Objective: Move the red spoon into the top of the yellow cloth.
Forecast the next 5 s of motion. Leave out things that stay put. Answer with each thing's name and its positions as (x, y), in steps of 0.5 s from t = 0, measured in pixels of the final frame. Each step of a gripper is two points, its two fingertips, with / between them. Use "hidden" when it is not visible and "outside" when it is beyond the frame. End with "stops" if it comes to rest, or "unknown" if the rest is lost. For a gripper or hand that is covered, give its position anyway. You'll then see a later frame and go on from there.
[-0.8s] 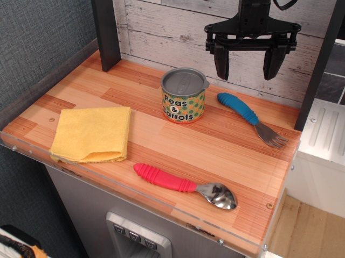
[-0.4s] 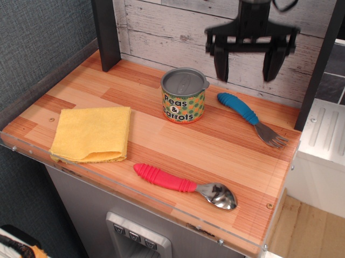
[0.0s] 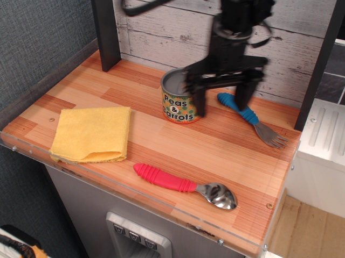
red-handled spoon: (185, 186) (185, 186) (185, 186) (185, 185) (185, 184) (184, 183) (183, 183) (147, 155) (111, 127) (103, 119) (103, 118)
black robot gripper: (202, 117)/(240, 110) (188, 153)/(214, 136) (174, 188)/(187, 161) (177, 192)/(187, 171) (180, 196)/(186, 181) (181, 197)/(185, 184) (180, 196)/(184, 183) (143, 168)/(149, 156) (106, 140)/(115, 128) (101, 131)/(109, 119) (101, 129)/(109, 118)

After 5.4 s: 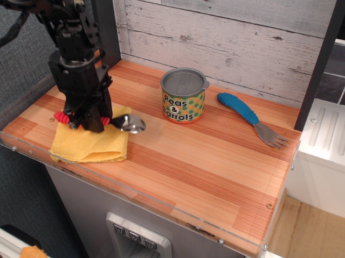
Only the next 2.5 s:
red-handled spoon: (100, 121) (101, 129) (101, 133) (101, 136) stops
black robot gripper: (98, 132)/(106, 121) (98, 139)/(108, 126) (94, 137)/(109, 119) (90, 131)/(111, 108) (90, 105)/(121, 87) (106, 89)/(145, 78)

